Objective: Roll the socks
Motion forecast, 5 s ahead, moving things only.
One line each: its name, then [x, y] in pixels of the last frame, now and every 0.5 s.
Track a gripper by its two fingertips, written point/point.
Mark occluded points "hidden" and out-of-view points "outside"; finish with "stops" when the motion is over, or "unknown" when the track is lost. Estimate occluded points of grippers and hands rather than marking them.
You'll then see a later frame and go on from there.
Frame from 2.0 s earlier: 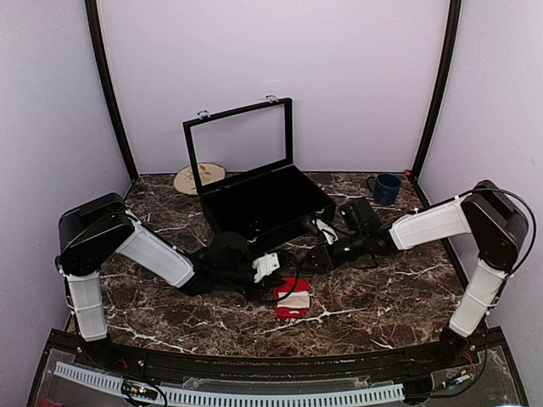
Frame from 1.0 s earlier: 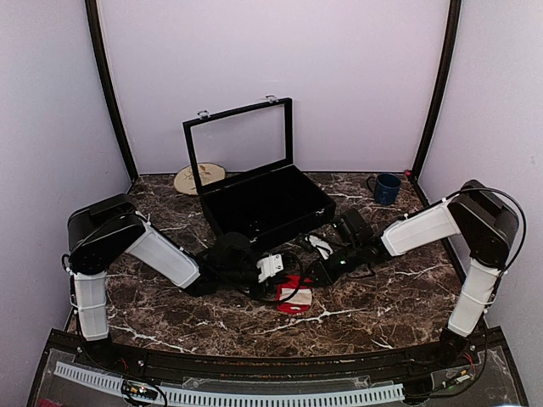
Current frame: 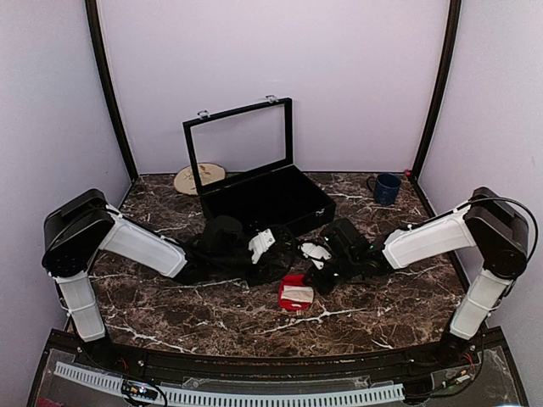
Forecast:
red and cream socks: [295, 293] [288, 308] [285, 316] [285, 316] [287, 314] [289, 312] [291, 304] [294, 296] [296, 290] [299, 292] [302, 293]
robot's left gripper: [279, 256]/[286, 270] [283, 270]/[287, 281] [277, 294]/[279, 301] [276, 303]/[277, 307] [276, 307]/[277, 307] [278, 300]/[278, 301] [276, 284]/[276, 285] [282, 280]/[282, 282] [286, 273]/[286, 275] [286, 278]/[287, 280] [294, 281]/[294, 283]
robot's right gripper: [303, 282]/[303, 281] [295, 298]/[296, 297] [291, 305]/[292, 304] [290, 307]/[291, 306] [290, 308]/[291, 307] [297, 301]/[303, 292] [309, 278]/[325, 266] [311, 259]/[327, 253] [304, 262]/[318, 259] [306, 277]/[318, 273] [303, 277]/[312, 273]

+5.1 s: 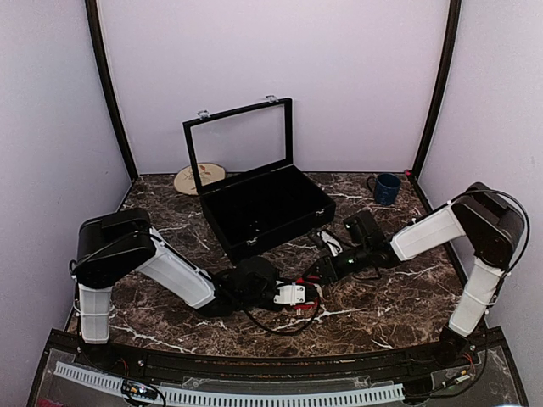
robot's left gripper: [294, 281]/[294, 283] [295, 279]/[295, 281] [294, 278]/[294, 280] [292, 275]/[293, 282] [279, 260]/[286, 281] [281, 266]/[291, 293] [285, 279]/[293, 296] [291, 284]/[297, 297] [297, 285]/[301, 295] [299, 290]/[301, 297] [299, 296]/[300, 297]
robot's right gripper: [304, 278]/[312, 274] [306, 280]/[312, 277] [307, 281]/[308, 281] [309, 280]/[310, 280] [309, 280]/[310, 279] [310, 288]/[311, 287] stops

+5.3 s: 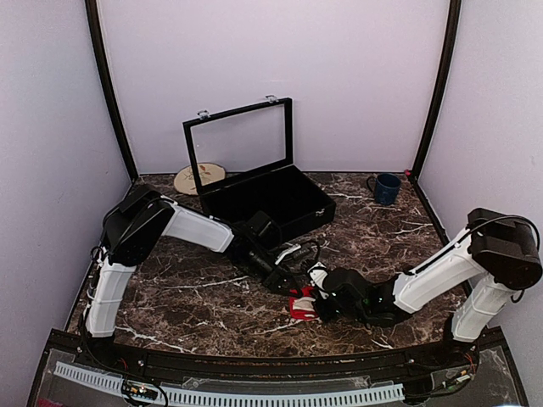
red and cream socks: [305, 304] [302, 303] [298, 303] [297, 299] [293, 294] [290, 291] [293, 294] stops
robot's left gripper: [300, 296]/[300, 297] [296, 292]/[296, 293] [294, 291]/[295, 292] [292, 289]/[292, 290] [288, 282]/[288, 283] [284, 281]/[284, 282] stops
robot's right gripper: [310, 293]/[311, 292] [306, 295]/[313, 290] [302, 295]/[313, 286] [306, 299]/[319, 290] [314, 300]/[330, 291] [325, 287]/[342, 283] [319, 273]/[334, 276] [308, 270]/[320, 280] [303, 272]/[315, 283] [302, 280]/[314, 290] [297, 279]/[309, 288]

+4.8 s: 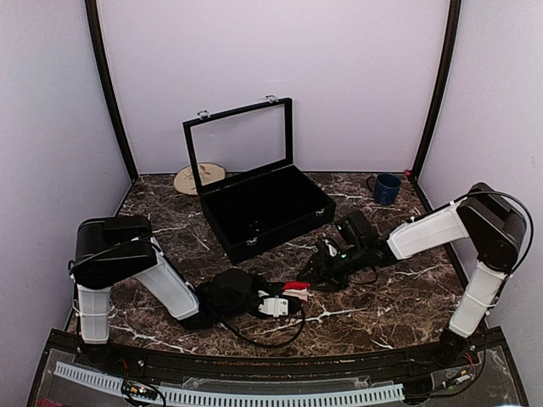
red and cream socks: [294, 296] [293, 296] [292, 295] [292, 293] [288, 290] [280, 286] [281, 291] [282, 294] stops
robot's left gripper: [284, 284]/[284, 287] [284, 283]/[284, 286] [284, 282]/[284, 285] [284, 278]/[285, 283] [273, 274]/[278, 292] [262, 252]/[271, 271] [270, 272]/[277, 286] [268, 279]/[274, 289] [270, 284]/[276, 293] [273, 285]/[279, 295] [274, 286]/[278, 293]
robot's right gripper: [298, 278]/[311, 287] [295, 280]/[306, 288] [296, 286]/[301, 288] [299, 287]/[299, 287] [296, 284]/[297, 284] [289, 281]/[290, 281] [294, 286]/[295, 286] [291, 290]/[292, 289] stops

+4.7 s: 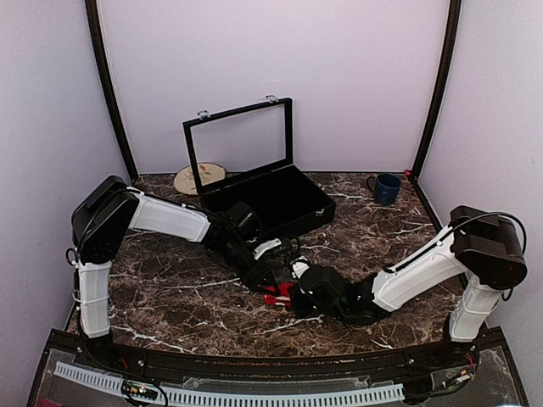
robot's left gripper: [274, 286]/[278, 294] [274, 287]/[276, 292] [274, 288]/[274, 291] [275, 290]/[275, 294] [274, 290]/[274, 294] [272, 292]/[272, 296] [272, 291]/[273, 295] [272, 294]/[272, 297] [270, 294]/[271, 298] [267, 292]/[268, 296] [266, 292]/[267, 296]
robot's right gripper: [288, 289]/[290, 289] [288, 290]/[290, 289] [289, 292]/[292, 291] [294, 303]/[306, 298] [304, 294]/[319, 293] [297, 289]/[312, 293] [285, 295]/[300, 300] [279, 292]/[294, 299] [276, 294]/[289, 300] [274, 301]/[280, 304] [276, 302]/[279, 303]

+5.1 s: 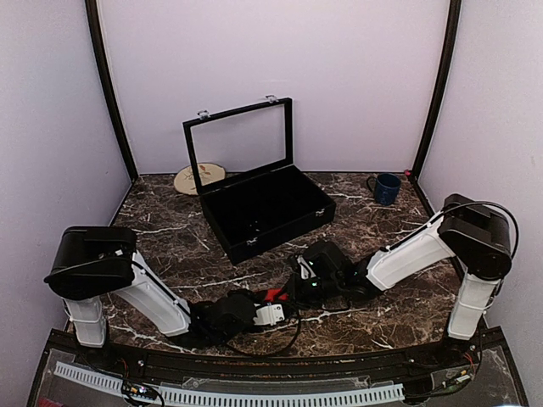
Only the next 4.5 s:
red and cream socks: [277, 298] [276, 298] [276, 297] [280, 297] [285, 298] stops
robot's left gripper: [265, 291]/[267, 298] [254, 288]/[259, 303] [256, 277]/[262, 291] [264, 297]/[268, 311] [268, 289]/[274, 299] [275, 296]/[280, 304] [277, 290]/[283, 299] [276, 281]/[282, 291] [282, 286]/[285, 295] [286, 296]/[288, 305]
robot's right gripper: [277, 302]/[279, 302] [278, 299]/[281, 300] [281, 300]/[284, 300] [288, 299]/[291, 298] [292, 302]/[295, 302] [294, 304]/[297, 303] stops

